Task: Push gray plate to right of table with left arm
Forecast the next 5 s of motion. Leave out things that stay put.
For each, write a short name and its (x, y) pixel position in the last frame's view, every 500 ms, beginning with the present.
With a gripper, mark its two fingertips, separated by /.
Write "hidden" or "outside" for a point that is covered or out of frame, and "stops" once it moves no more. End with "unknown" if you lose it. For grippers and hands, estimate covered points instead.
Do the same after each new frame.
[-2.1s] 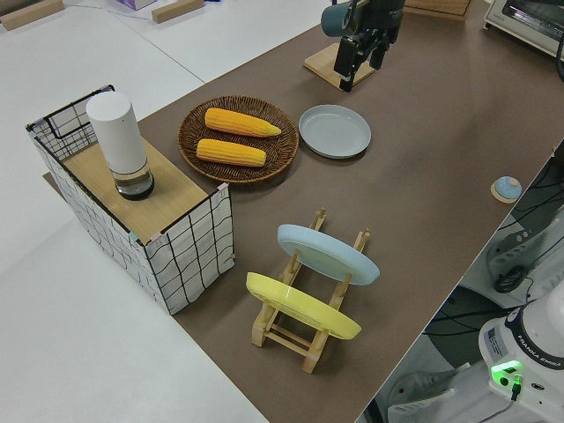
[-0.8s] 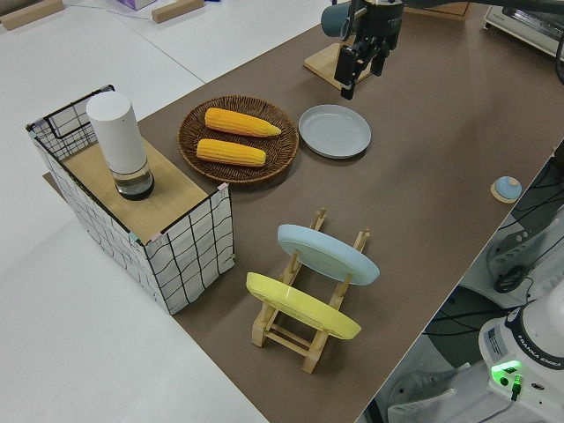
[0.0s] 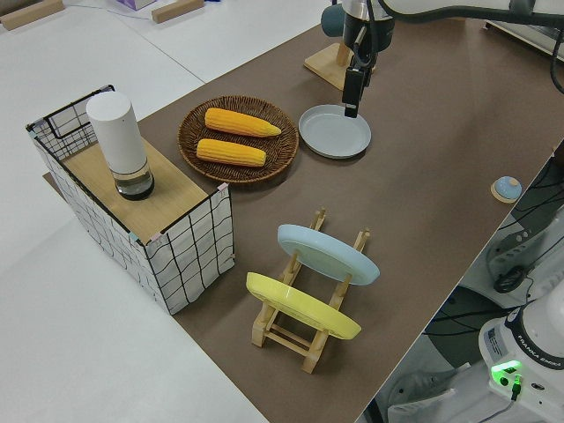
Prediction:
gray plate: (335, 131) (335, 131) (335, 131) (335, 131) (335, 131) (335, 131) (335, 131) (335, 131) (343, 126) (354, 120) (369, 113)
black robot gripper: (351, 115)/(365, 85) (350, 124)/(356, 94) (349, 134)/(348, 103) (350, 150)/(347, 119) (350, 158)/(345, 128) (349, 164)/(343, 134) (346, 164)/(343, 143) (343, 159)/(343, 153) (352, 154)/(352, 150) (364, 148)/(363, 143) (380, 140)/(379, 135)

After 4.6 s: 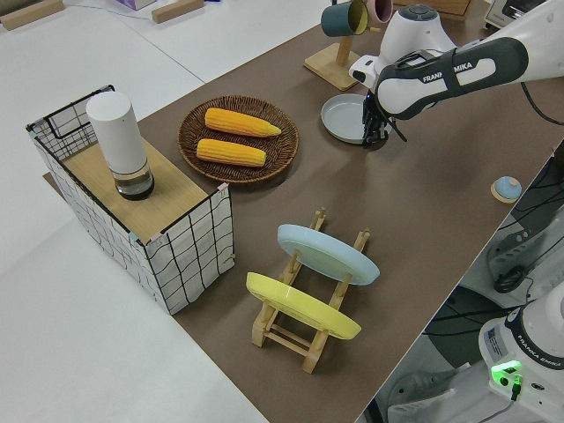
gray plate: (356, 119) (372, 112) (388, 105) (405, 98) (419, 89) (434, 80) (445, 74) (448, 72) (452, 70) stops
black robot gripper: (367, 146)/(366, 142) (384, 138)/(383, 134) (401, 129)/(400, 126) (418, 121)/(417, 118) (432, 112)/(431, 108) (445, 103)/(445, 99) (457, 96)/(456, 92) (461, 96)/(459, 89) (465, 95)/(461, 87) (458, 87)/(455, 76) (444, 75)/(443, 60)

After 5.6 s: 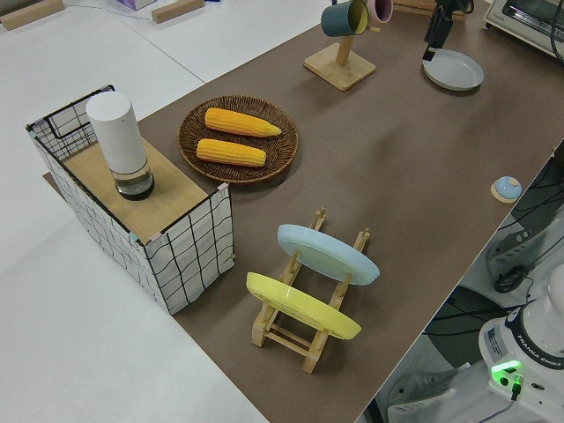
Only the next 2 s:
black robot gripper: (427, 59)/(428, 41) (406, 58)/(416, 40) (384, 57)/(403, 39) (366, 61)/(394, 43) (362, 84)/(397, 62)

